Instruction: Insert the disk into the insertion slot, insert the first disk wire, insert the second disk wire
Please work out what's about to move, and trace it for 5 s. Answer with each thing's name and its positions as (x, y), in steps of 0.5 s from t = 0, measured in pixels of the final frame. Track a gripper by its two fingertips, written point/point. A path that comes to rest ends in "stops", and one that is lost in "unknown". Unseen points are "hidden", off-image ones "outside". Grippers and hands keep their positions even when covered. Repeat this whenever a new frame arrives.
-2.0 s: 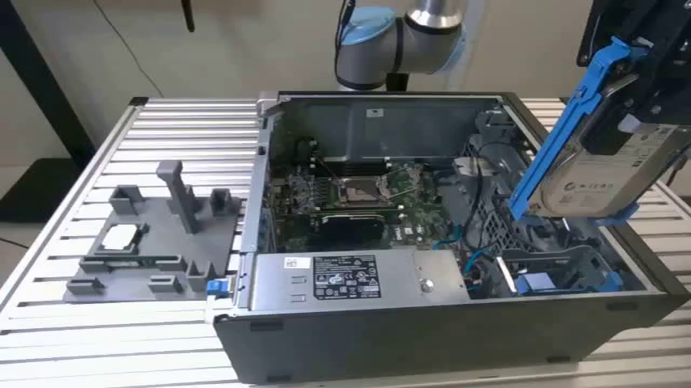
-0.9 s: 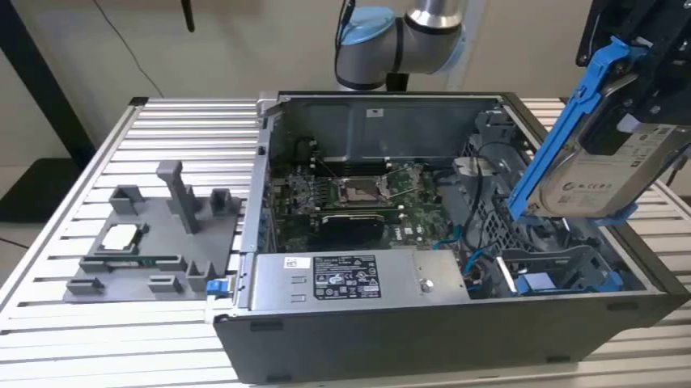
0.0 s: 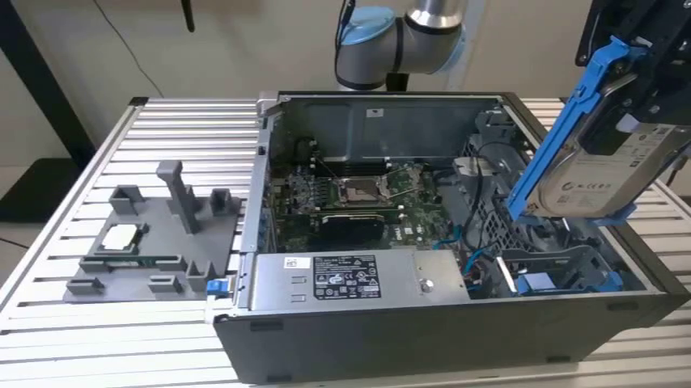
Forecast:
hard disk in blue caddy: (619, 140) (618, 140) (617, 140) (617, 140) (617, 142) (617, 144) (617, 146) (620, 151) (619, 153) stops
gripper: (579, 132)/(596, 149) (579, 132)/(595, 149) (578, 132)/(595, 149) (578, 132)/(594, 149) (577, 133)/(594, 150) (575, 134)/(591, 151) (576, 138)/(592, 155) (578, 142)/(594, 159) (578, 145)/(593, 163) stops

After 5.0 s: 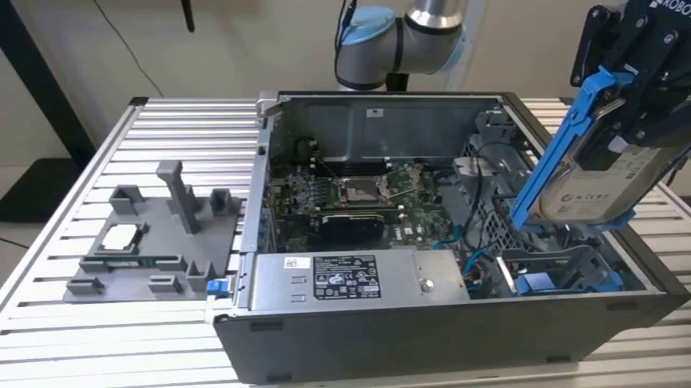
hard disk in blue caddy: (618, 156) (616, 158) (615, 160) (614, 161) (613, 163) (613, 164) (612, 165) (610, 167) (609, 169) (607, 171) (605, 173)
gripper: (576, 148)/(592, 165) (575, 149)/(591, 167) (574, 151)/(589, 168) (573, 152)/(588, 170) (573, 154)/(588, 171) (572, 155)/(587, 172) (571, 156)/(586, 173) (571, 157)/(586, 174) (570, 158)/(585, 175) stops

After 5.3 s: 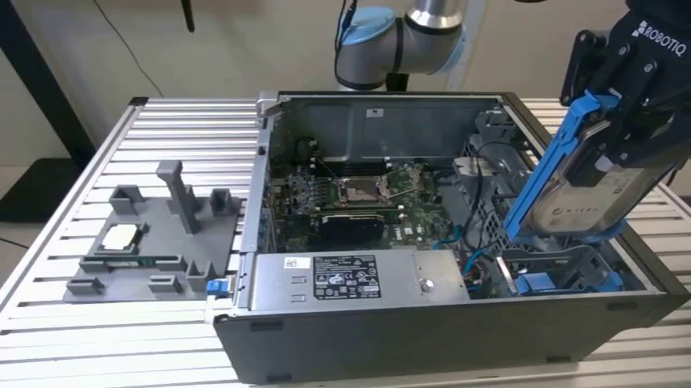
hard disk in blue caddy: (604, 175) (602, 176) (601, 177) (600, 179) (599, 180) (598, 181) (597, 183) (597, 183) stops
gripper: (566, 164)/(580, 181) (565, 166)/(579, 183) (564, 167)/(578, 185) (564, 168)/(578, 185) (563, 169)/(577, 187) (562, 171)/(576, 188) (561, 172)/(575, 190) (561, 173)/(574, 190) stops

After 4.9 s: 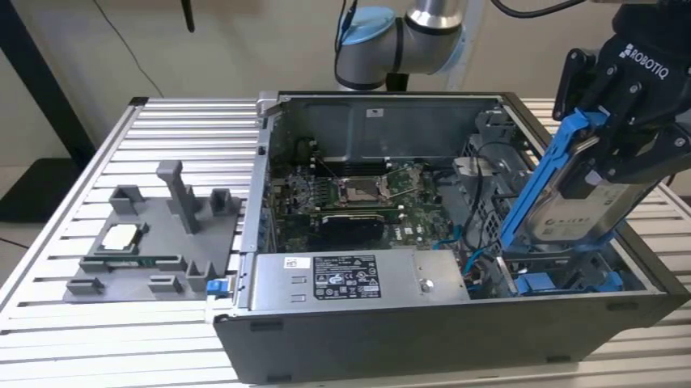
hard disk in blue caddy: (594, 186) (593, 191) (593, 197) (593, 202) (591, 206) (588, 211) (586, 216) (584, 221) (581, 227) (576, 233) (574, 235)
gripper: (558, 177)/(572, 194) (558, 180)/(571, 198) (559, 185)/(572, 203) (561, 191)/(573, 208) (560, 196)/(573, 214) (560, 200)/(573, 218) (559, 204)/(572, 222) (555, 211)/(567, 228) (551, 217)/(563, 235) (548, 222)/(560, 240) (546, 225)/(558, 242)

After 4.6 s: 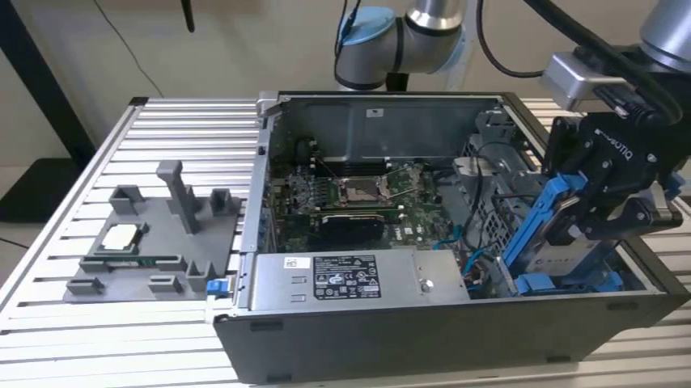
hard disk in blue caddy: (575, 234) (574, 235) (569, 241) (558, 255) (547, 268) (537, 281) (532, 287) stops
gripper: (547, 223)/(559, 240) (546, 225)/(557, 242) (545, 223)/(558, 244) (543, 218)/(562, 247) (546, 215)/(564, 243) (547, 213)/(566, 241) (547, 213)/(566, 241) (546, 212)/(565, 240) (543, 208)/(562, 236) (545, 202)/(563, 229) (547, 196)/(566, 223)

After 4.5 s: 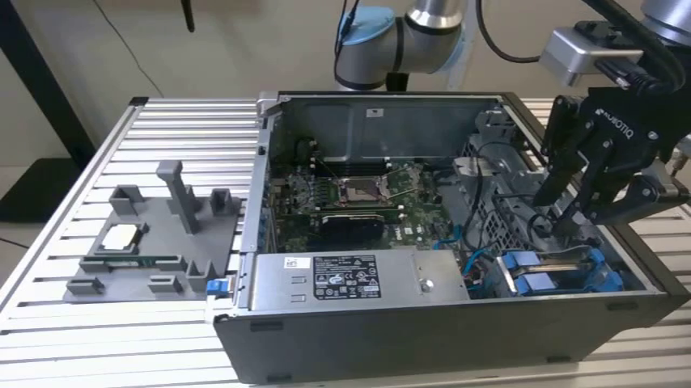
gripper: (545, 202)/(563, 229) (547, 196)/(566, 223) (544, 191)/(562, 218) (539, 185)/(556, 211) (538, 186)/(555, 213) (541, 188)/(557, 214) (539, 188)/(554, 213) (538, 188)/(549, 208) (540, 191)/(548, 204) stops

